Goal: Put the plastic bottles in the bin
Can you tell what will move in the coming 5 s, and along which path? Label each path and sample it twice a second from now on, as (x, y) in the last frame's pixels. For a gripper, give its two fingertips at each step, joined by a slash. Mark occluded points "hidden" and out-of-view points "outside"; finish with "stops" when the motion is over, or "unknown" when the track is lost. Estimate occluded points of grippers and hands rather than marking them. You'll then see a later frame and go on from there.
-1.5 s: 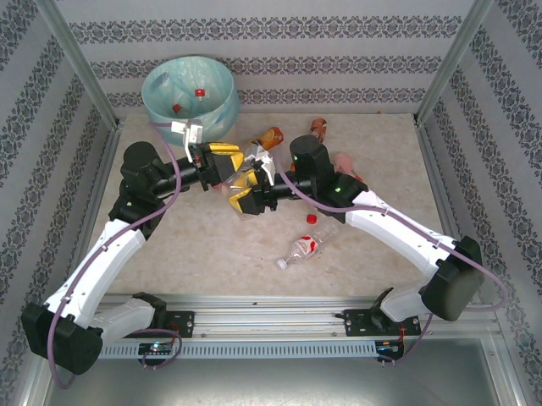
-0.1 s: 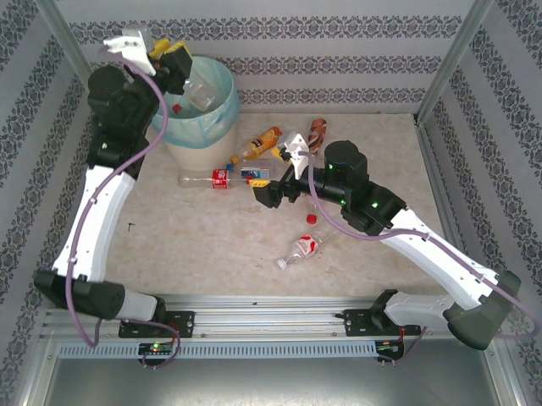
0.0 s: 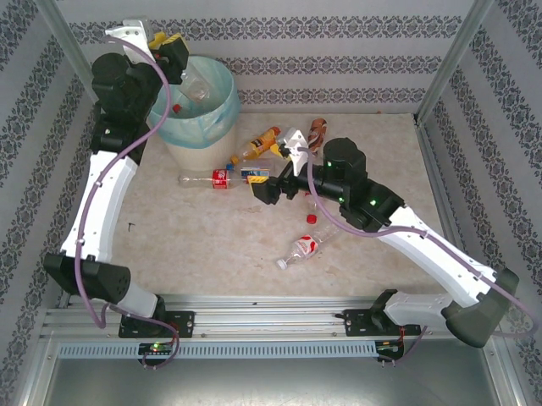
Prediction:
clear plastic bottle: (180, 72) (183, 86) (186, 101) (188, 112) stops
white-capped bottle with red and white label: (308, 245) (308, 245) (308, 245) (308, 245) (308, 245) (308, 245) (308, 245) (308, 245) (307, 243) (306, 236) (297, 219)
robot's left gripper: (163, 36)/(178, 36) (152, 44)/(167, 43) (170, 67)/(183, 66) (171, 69)/(191, 67) (170, 66)/(188, 64) (219, 134)/(235, 144) (243, 204)/(251, 239) (237, 216)/(243, 250) (235, 217)/(241, 251) (230, 209)/(240, 244) (222, 169)/(245, 202)
robot's right gripper: (249, 177)/(271, 151) (209, 125)/(233, 106) (211, 134)/(235, 122) (214, 140)/(239, 127) (224, 144)/(249, 131) (294, 211)/(314, 185) (318, 260)/(319, 228) (314, 258)/(311, 229) (310, 259)/(306, 236) (307, 251)/(304, 234) (298, 230)/(303, 211)

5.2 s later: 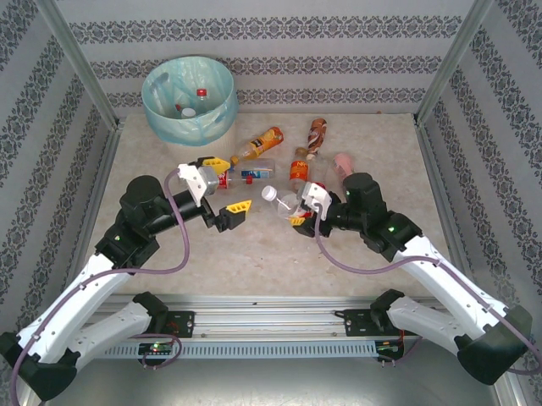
white-capped bottle with red and white label: (290, 206) (274, 193) (264, 197) (257, 188) (229, 123) (190, 75) (185, 82) (199, 94) (203, 99) (206, 103) (211, 103)
red-capped cola bottle: (213, 179) (213, 179) (213, 179) hidden (213, 179) (213, 179) (213, 179) (213, 179) (213, 179) (213, 181) (212, 191)
robot's left gripper: (231, 167)/(251, 201) (244, 165)/(256, 193) (252, 176)/(254, 187) (243, 169)/(247, 179) (207, 110)/(218, 117) (176, 31)/(189, 34) (179, 58)/(188, 59) (191, 77)/(199, 78) (203, 94)/(211, 95) (202, 93)/(215, 95) (186, 62)/(209, 65)
robot's right gripper: (291, 219)/(298, 201) (273, 207)/(278, 188) (261, 215)/(265, 196) (255, 223)/(263, 187) (261, 195)/(280, 161) (253, 184)/(273, 156) (266, 190)/(288, 163) (228, 157)/(253, 142) (224, 142)/(248, 134) (228, 146)/(251, 138) (230, 141)/(254, 134)

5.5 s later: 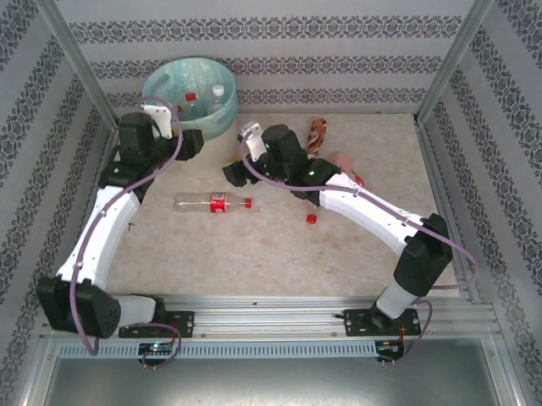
red-capped cola bottle: (211, 202) (211, 210) (212, 217) (219, 214) (227, 210) (235, 196) (242, 182) (250, 167) (203, 90) (178, 72) hidden
robot's left gripper: (178, 132)/(199, 133) (164, 180)/(185, 178) (167, 216)/(187, 209) (156, 214)/(178, 206) (149, 185)/(179, 182) (205, 150)/(220, 161) (240, 152)/(246, 167) (239, 143)/(242, 152) (172, 48)/(188, 51) (157, 53)/(173, 53) (166, 79)/(181, 80)
robot's right gripper: (227, 166)/(251, 150) (224, 203)/(239, 181) (218, 227)/(225, 203) (222, 233)/(225, 216) (233, 220)/(238, 205) (267, 190)/(277, 175) (259, 196)/(266, 180) (253, 198)/(263, 175) (256, 160)/(280, 136) (221, 140)/(244, 122) (220, 146)/(243, 128)

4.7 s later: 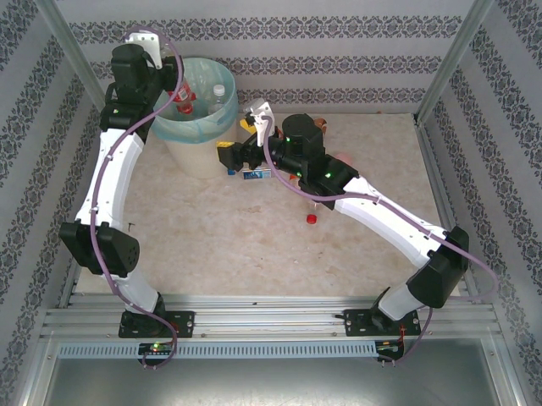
red-capped cola bottle: (175, 82) hidden hidden (172, 105) stops
robot's left gripper: (157, 58)/(174, 58) (173, 98)/(187, 99) (169, 95)/(191, 96) (160, 56)/(172, 56) (161, 88)/(169, 88) (156, 85)/(159, 84) (162, 89)/(162, 89) (156, 77)/(170, 73) (235, 118)/(254, 128) (301, 188)/(314, 201) (301, 184)/(317, 197)
robot's right gripper: (218, 143)/(241, 125) (221, 149)/(244, 131) (222, 150)/(245, 133) (222, 150)/(244, 133) (222, 151)/(243, 136) (221, 155)/(242, 140) (222, 158)/(242, 143) (256, 140)/(284, 131) (349, 147)/(380, 149) (341, 179)/(366, 180) (344, 185)/(361, 185)

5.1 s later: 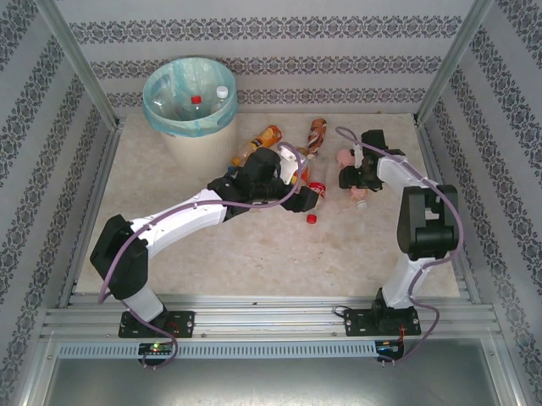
pink bottle: (352, 177) (331, 164) (289, 171) (280, 164) (233, 97) (199, 67) (199, 82) (202, 92) (203, 99) (203, 104) (203, 104)
robot's left gripper: (300, 182)/(317, 196) (283, 155)/(302, 161) (280, 143)/(294, 148) (275, 143)/(288, 148) (215, 73)/(234, 76) (162, 33)/(185, 32) (186, 63)/(204, 64) (187, 74)/(208, 75) (170, 20)/(183, 20) (193, 80)/(201, 79) (188, 62)/(200, 62)
robot's right gripper: (345, 183)/(362, 183) (327, 175)/(343, 170) (285, 186)/(296, 177) (275, 183)/(290, 169) (288, 171)/(314, 152) (303, 169)/(331, 152) (299, 175)/(325, 159) (291, 174)/(317, 160) (284, 173)/(309, 160) (284, 171)/(309, 160) (296, 152)/(327, 150)

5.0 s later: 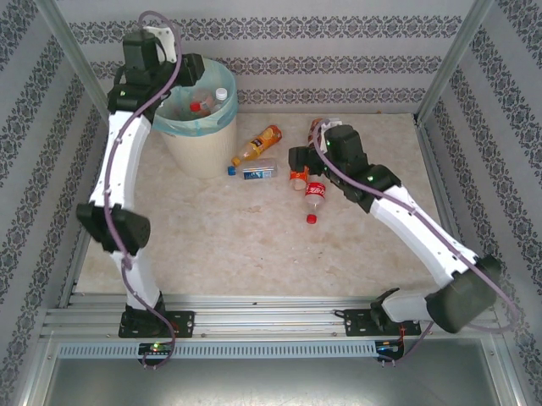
red-capped cola bottle: (315, 189) (315, 189) (321, 191) (328, 191) (320, 161) (283, 164) (263, 149) (244, 134) (217, 108) (190, 83) (174, 68)
robot's left gripper: (188, 62)/(200, 61) (249, 134)/(264, 139) (244, 134)/(261, 140) (243, 137)/(263, 144) (255, 130)/(276, 143) (273, 131)/(281, 141) (273, 131)/(279, 138) (237, 99)/(251, 107) (186, 57)/(207, 59) (155, 34)/(175, 32) (158, 42)/(177, 41)
robot's right gripper: (296, 152)/(326, 151) (309, 168)/(335, 171) (312, 189)/(332, 192) (317, 192)/(334, 195) (312, 167)/(330, 165) (276, 177)/(291, 165) (263, 185)/(279, 168) (268, 195)/(288, 174) (272, 197)/(293, 176) (234, 158)/(257, 140) (220, 151)/(242, 136)

